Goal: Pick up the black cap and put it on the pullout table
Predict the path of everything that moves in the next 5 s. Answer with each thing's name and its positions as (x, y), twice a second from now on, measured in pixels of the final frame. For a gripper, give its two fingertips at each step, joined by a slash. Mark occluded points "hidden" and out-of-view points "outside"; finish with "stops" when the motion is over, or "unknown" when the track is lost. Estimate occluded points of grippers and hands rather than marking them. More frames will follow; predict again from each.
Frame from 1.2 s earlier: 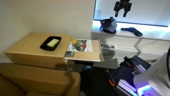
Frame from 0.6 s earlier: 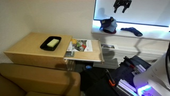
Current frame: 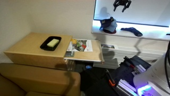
black cap with yellow logo: (106, 23) (106, 23) (106, 23) (106, 23) (106, 23) (106, 23) (107, 23) (109, 20) (112, 17) (115, 19) (111, 29)
gripper: (122, 12)/(115, 11) (118, 18)/(111, 16) (118, 17)/(112, 14) (115, 19)/(108, 16) (114, 20)/(109, 18) (113, 21)/(110, 19) (113, 20)/(113, 20) (115, 17)/(115, 17) (119, 15)/(119, 14) (119, 16)/(119, 16) (112, 25)/(112, 25)

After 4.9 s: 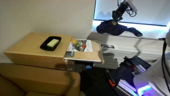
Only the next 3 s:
black cap with yellow logo: (111, 28) (107, 34) (101, 38) (91, 43) (88, 46) (86, 48) (86, 48)
gripper: (113, 24)/(112, 23) (107, 29)/(106, 29) (101, 34)/(101, 33) (95, 38)/(94, 38) (92, 41)/(91, 40) (95, 43)/(92, 41) (107, 36)/(100, 35)

